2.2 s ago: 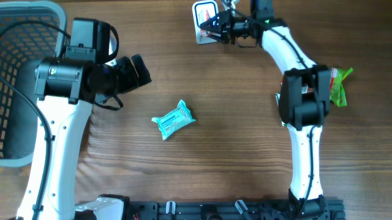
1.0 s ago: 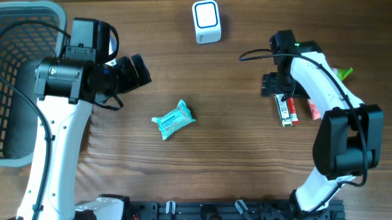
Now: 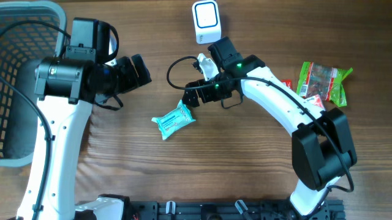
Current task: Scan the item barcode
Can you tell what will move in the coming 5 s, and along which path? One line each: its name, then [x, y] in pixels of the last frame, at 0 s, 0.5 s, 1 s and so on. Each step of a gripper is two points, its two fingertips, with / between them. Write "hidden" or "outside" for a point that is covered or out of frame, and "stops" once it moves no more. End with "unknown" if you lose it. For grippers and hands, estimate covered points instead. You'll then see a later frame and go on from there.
teal wipes packet: [174, 120] [174, 120] [174, 120] [174, 120] [181, 119] [187, 118] [193, 115] [195, 112] stops
robot's left gripper: [114, 88]/[147, 73] [121, 92]/[148, 77] [101, 97]/[130, 76] [79, 97]/[102, 70] stops
robot's right gripper: [184, 102]/[206, 96] [185, 104]/[208, 99] [164, 119]/[182, 108] [150, 125]/[169, 113] [157, 127]/[166, 120] [193, 112]/[195, 110] [201, 123]/[202, 122] [215, 102]/[217, 100] [195, 107]/[221, 102] [193, 104]/[209, 105] [197, 110]/[200, 111]

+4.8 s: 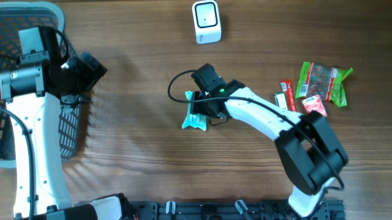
teal wipes packet: [195, 111] [220, 101] [250, 90] [248, 92] [241, 97] [243, 100] [246, 102] [245, 100] [241, 103] [241, 110] [243, 117]
robot's right gripper: [193, 108]/[207, 110] [213, 99]/[214, 99] [263, 82]/[264, 81] [247, 94]/[248, 93] [213, 112]/[224, 106] [238, 89]/[238, 89] [222, 128]/[223, 127] [244, 88]/[244, 88] [241, 103]/[242, 103] [238, 101]/[240, 100] [235, 111]/[237, 111]

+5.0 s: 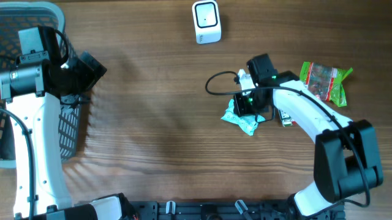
teal wipes packet: [243, 117] [241, 119] [242, 117] [236, 113] [230, 109] [225, 106] [225, 106] [225, 105] [223, 96] [216, 75] [211, 41]
robot's right gripper: [235, 111]/[237, 111] [247, 125]/[249, 125] [255, 116]/[257, 116] [247, 123]/[251, 124] [231, 108]/[247, 106] [225, 109]/[243, 102] [218, 116]/[233, 108] [221, 117]/[236, 109] [227, 116]/[229, 114] [217, 89]/[220, 87] [204, 21]/[206, 21]

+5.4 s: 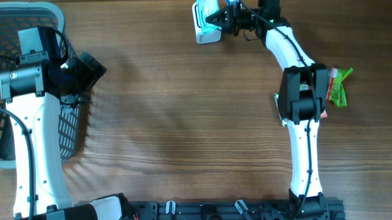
teal wipes packet: [208, 13] [208, 13] [246, 18] [264, 49] [282, 79] [293, 97] stops
robot's right gripper: [208, 23]/[208, 25] [208, 21]/[208, 23] [244, 30]/[247, 31] [294, 91]/[298, 91] [279, 86]/[311, 85] [274, 41]/[305, 44] [345, 26]/outside [357, 120]/outside [305, 105]/[334, 105] [277, 112]/[309, 110] [272, 116]/[305, 111]

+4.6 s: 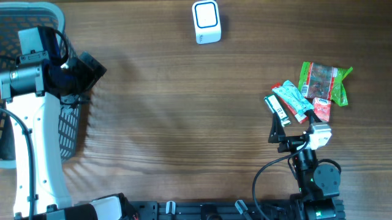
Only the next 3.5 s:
robot's left gripper: [78, 97]/[101, 70] [78, 97]/[101, 70] [75, 97]/[99, 70] [52, 164]/[81, 139] [55, 151]/[85, 143] [77, 108]/[104, 107] [96, 115]/[120, 108] [102, 116]/[135, 116]

